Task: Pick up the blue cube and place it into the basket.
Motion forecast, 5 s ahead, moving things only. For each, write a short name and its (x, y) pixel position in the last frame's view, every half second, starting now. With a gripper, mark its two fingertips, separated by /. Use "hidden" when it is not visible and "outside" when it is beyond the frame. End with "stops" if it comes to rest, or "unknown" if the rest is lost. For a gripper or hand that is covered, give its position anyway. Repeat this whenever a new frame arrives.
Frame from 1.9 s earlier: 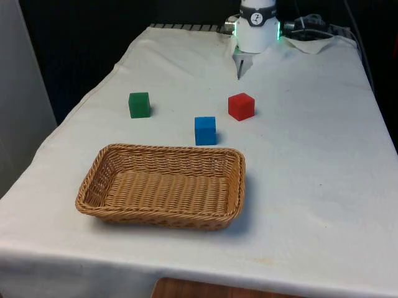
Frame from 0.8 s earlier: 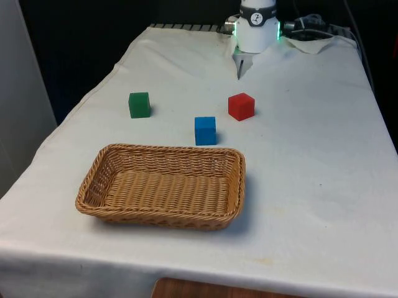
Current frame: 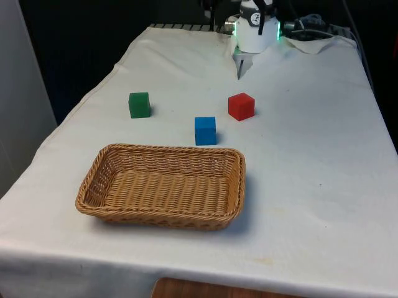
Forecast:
black two-finger gripper: (211, 30)/(260, 34) (209, 50)/(256, 52) (207, 69)/(252, 70) (203, 86)/(247, 86) (193, 96)/(237, 94) (188, 107)/(229, 105) (187, 119)/(228, 117) (188, 126)/(228, 125) (188, 134)/(228, 133) (195, 137)/(220, 137) (194, 132)/(220, 132)

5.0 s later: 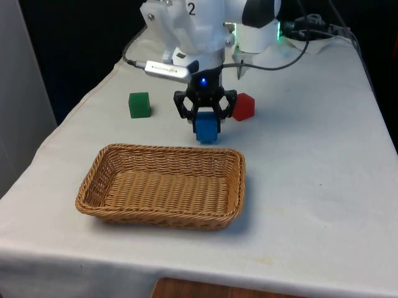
blue cube: (206, 126) (205, 105) (204, 87) (204, 80) (200, 77) (195, 92) (190, 115) (185, 142) (175, 166) (177, 182) (178, 185)
black two-finger gripper: (194, 132)/(220, 132) (193, 112)/(219, 111) (192, 94)/(218, 93) (191, 88)/(218, 86) (187, 86)/(215, 84) (180, 100)/(210, 99) (174, 124)/(206, 123) (170, 151)/(202, 151) (161, 174)/(192, 173) (155, 178)/(193, 177) (149, 175)/(197, 174)

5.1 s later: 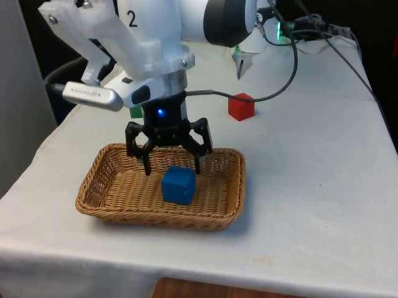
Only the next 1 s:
black two-finger gripper: (148, 174)/(198, 173) (146, 147)/(197, 145) (145, 119)/(197, 116)

